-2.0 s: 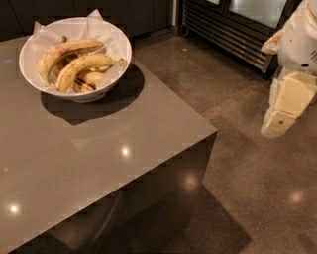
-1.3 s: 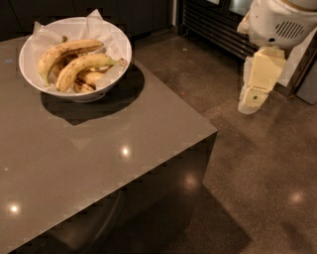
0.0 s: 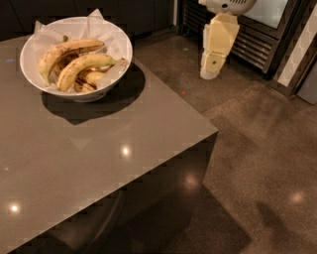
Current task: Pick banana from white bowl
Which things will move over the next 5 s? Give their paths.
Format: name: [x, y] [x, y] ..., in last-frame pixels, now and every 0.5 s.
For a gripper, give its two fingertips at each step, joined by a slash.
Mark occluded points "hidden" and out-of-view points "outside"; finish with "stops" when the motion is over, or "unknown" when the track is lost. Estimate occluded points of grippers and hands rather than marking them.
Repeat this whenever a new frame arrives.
robot gripper: [208, 75]/[200, 2] [207, 75]/[199, 1] [191, 68]/[184, 0] [171, 60]/[164, 0] [158, 59]/[149, 0] [145, 57]/[135, 0] [131, 57]/[118, 4] [120, 57]/[109, 10] [109, 57]/[98, 19] [103, 58]/[93, 26] [102, 63]/[92, 36]

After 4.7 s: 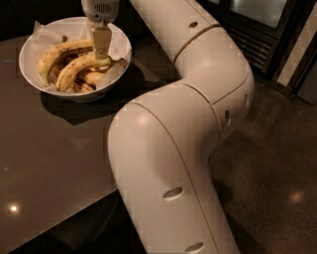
spotted yellow banana: [84, 65] [84, 65] [84, 65] [84, 65] [84, 65] [87, 64] [91, 61] [93, 59] [95, 58] [96, 57] [105, 58]
robot gripper: [101, 58]/[91, 28] [101, 64]/[93, 38] [101, 69]/[94, 46] [102, 71]/[97, 51] [103, 69]/[100, 56] [105, 68]/[102, 55] [106, 60]/[104, 48] [111, 57]/[108, 46] [113, 57]/[110, 45] [115, 57]/[112, 45] [125, 59]/[122, 47]

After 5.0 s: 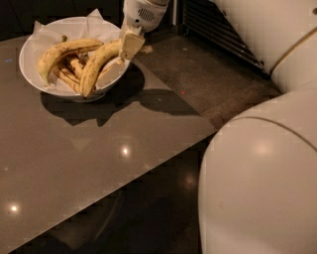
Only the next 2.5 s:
spotted yellow banana: [105, 58] [106, 60] [106, 64] [111, 73] [115, 82] [118, 87]
robot gripper: [125, 59]/[122, 47] [126, 61]/[123, 49] [125, 64]/[123, 52] [130, 72]/[128, 60] [135, 80]/[132, 67] [139, 85]/[136, 72]

